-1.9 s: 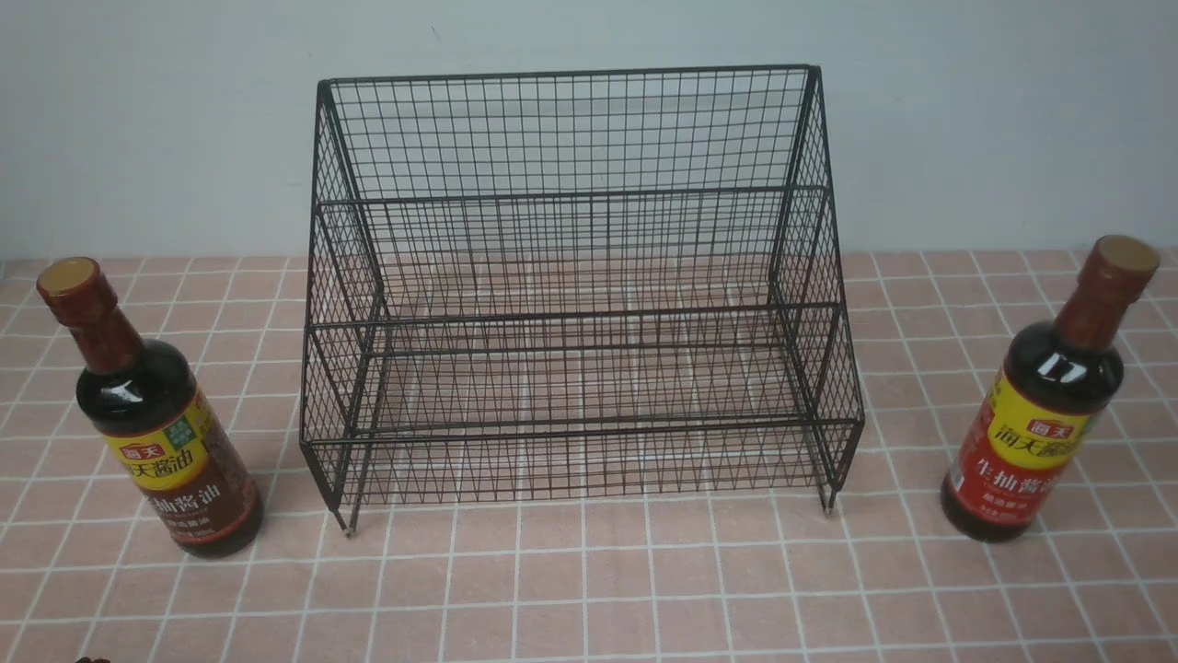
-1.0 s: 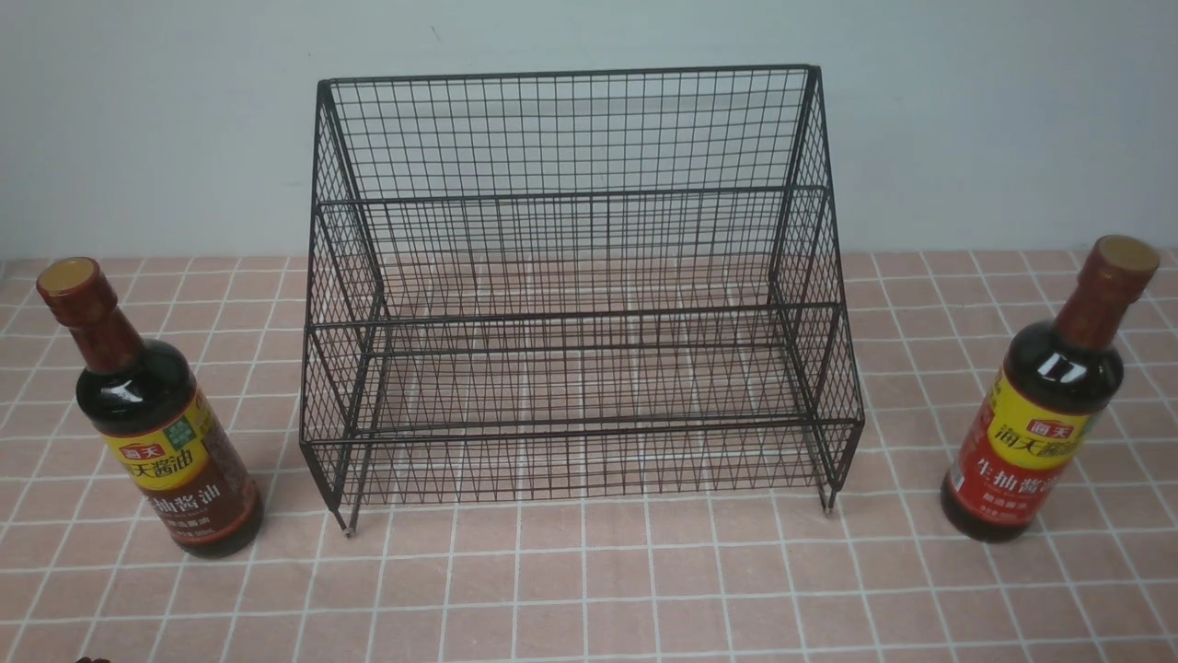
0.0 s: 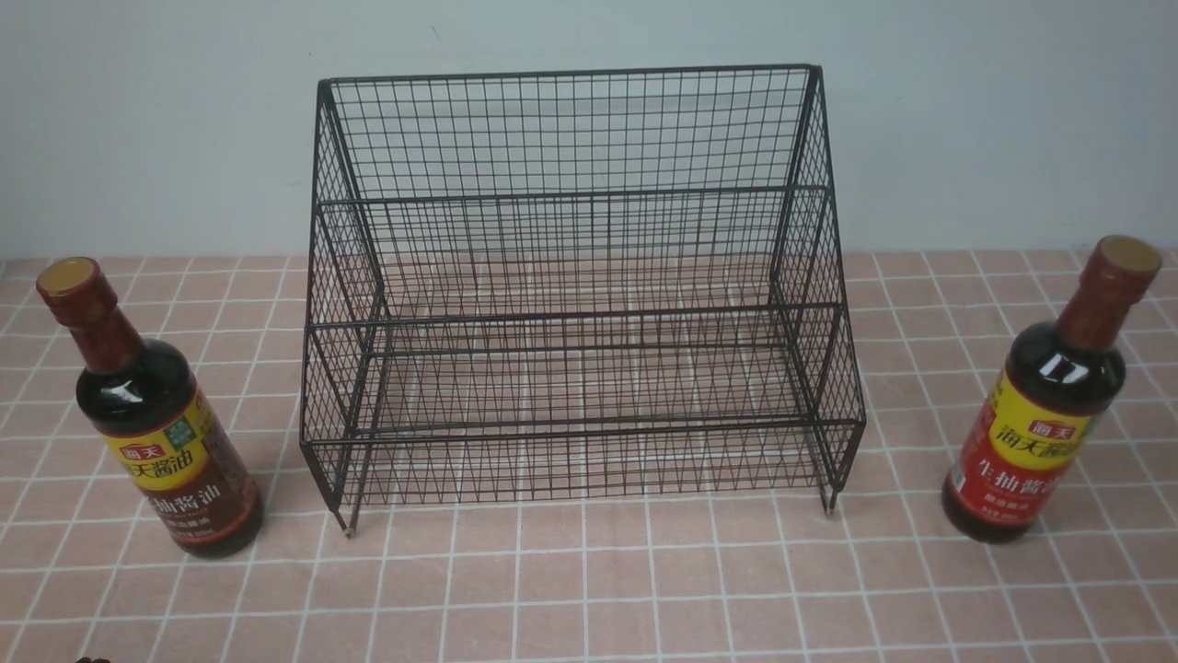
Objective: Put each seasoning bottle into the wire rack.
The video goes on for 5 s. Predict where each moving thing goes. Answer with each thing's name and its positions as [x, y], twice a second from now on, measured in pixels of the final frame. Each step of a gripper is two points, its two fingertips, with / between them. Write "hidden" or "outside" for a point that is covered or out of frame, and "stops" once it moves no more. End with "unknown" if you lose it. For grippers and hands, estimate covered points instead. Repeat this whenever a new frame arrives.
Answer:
soy sauce bottle with red label: [1044, 400] [1044, 400] [1044, 400] [1044, 400] [1045, 400] [1062, 385] [1080, 149] [911, 123] [777, 122] [745, 192] [737, 256]
robot's right gripper: outside outside outside [1096, 193]/[1176, 187] [1039, 266]/[1112, 258] [1051, 277]/[1097, 268] outside outside outside [692, 53]/[721, 37] [693, 139]/[722, 124]

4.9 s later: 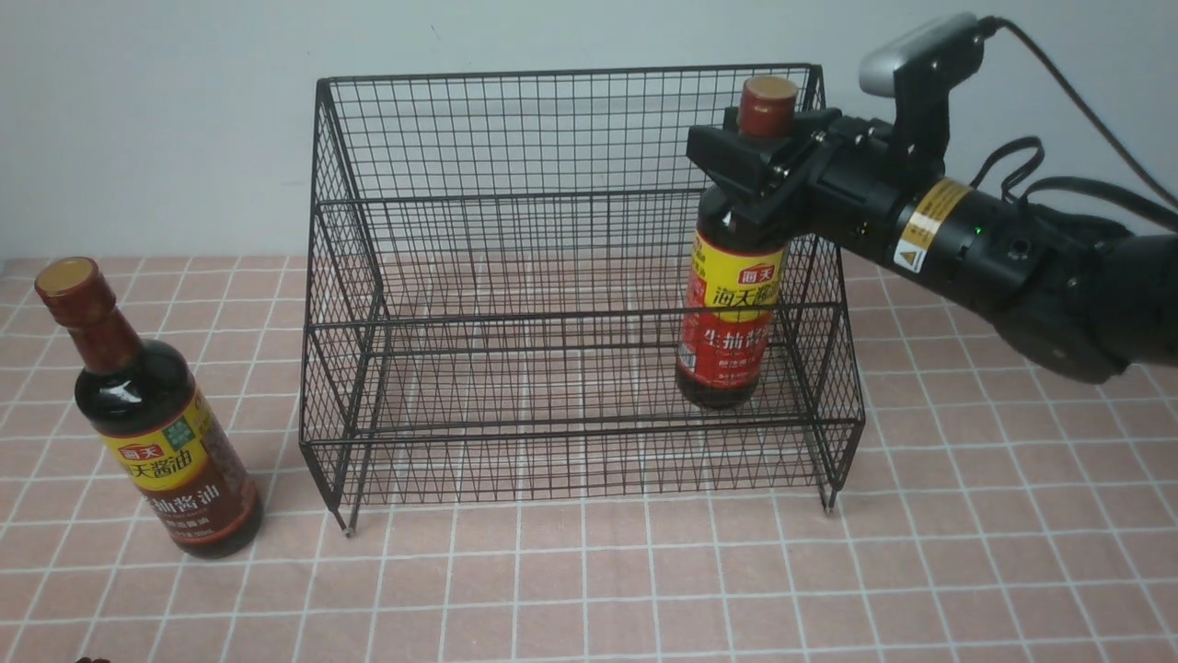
robot's left gripper: outside outside outside outside outside outside outside outside outside [81, 641]/[81, 641] outside
robot's right gripper: [693, 138]/[721, 124] [700, 80]/[753, 53] outside outside outside outside outside stops

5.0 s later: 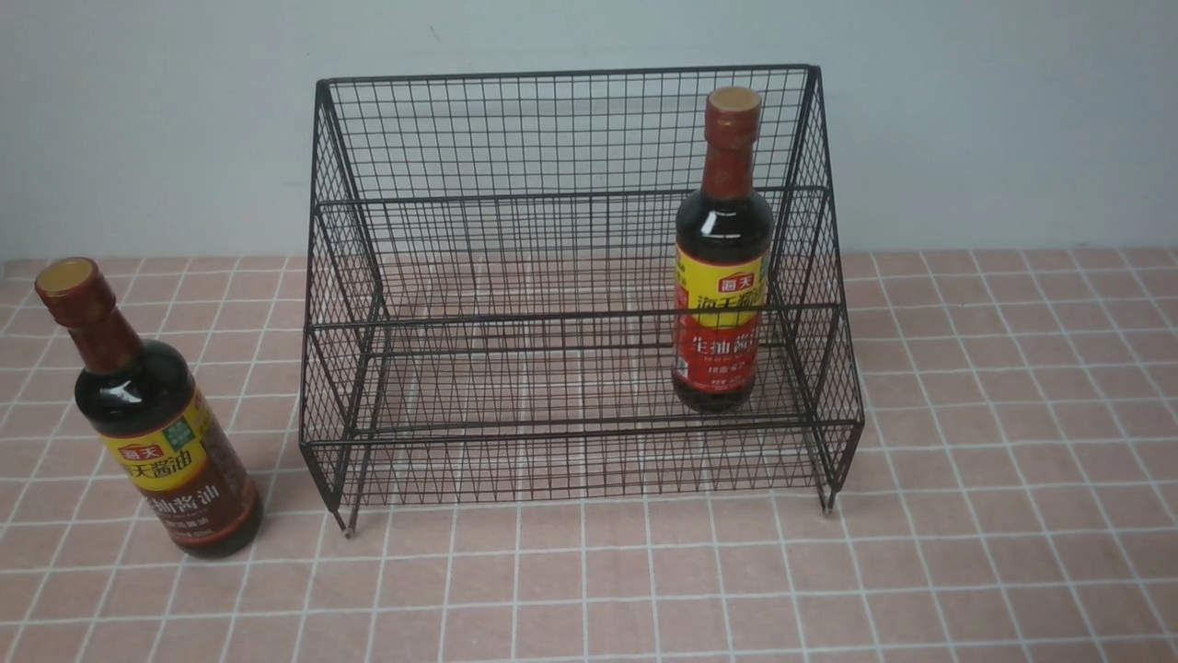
soy sauce bottle with brown label: [155, 420] [155, 420] [154, 419] [153, 418] [124, 247] [196, 97] [370, 148] [425, 211] [456, 263] [460, 267] [464, 271]
robot's left gripper: outside outside/[28, 180] outside/[119, 218] [74, 302]/[158, 288] [119, 183]/[167, 182] outside outside [433, 68]/[473, 71] [464, 149]/[502, 153] [419, 51]/[491, 62] outside

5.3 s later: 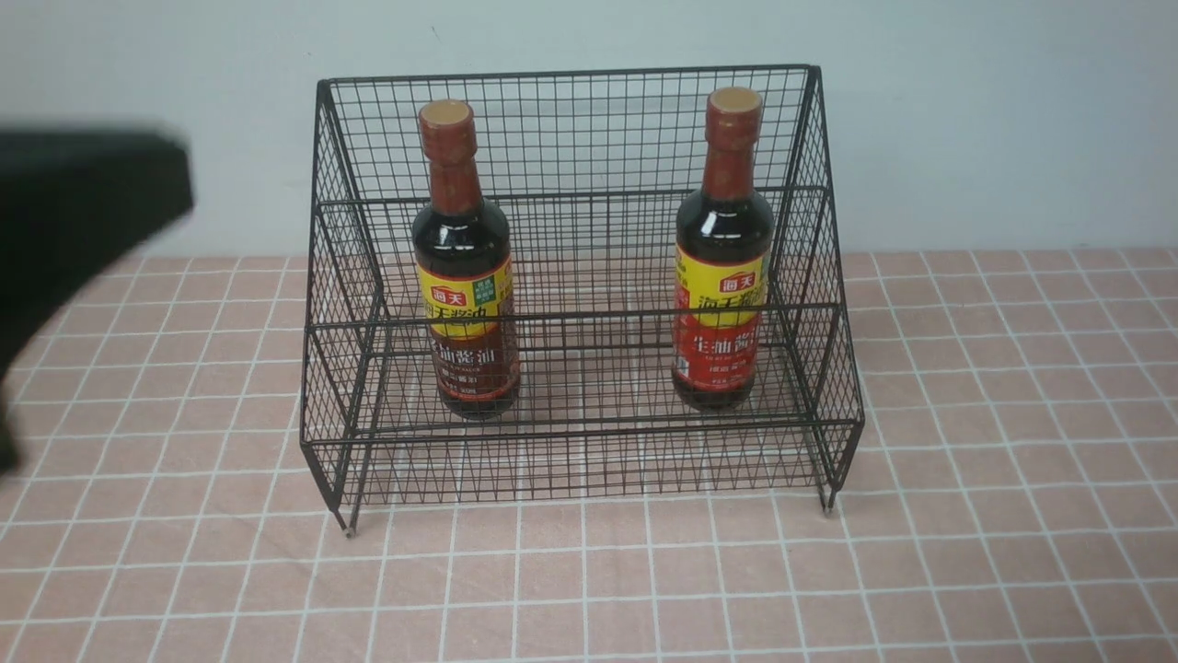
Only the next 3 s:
robot's left gripper: [163, 204]/[163, 204] outside outside outside stops

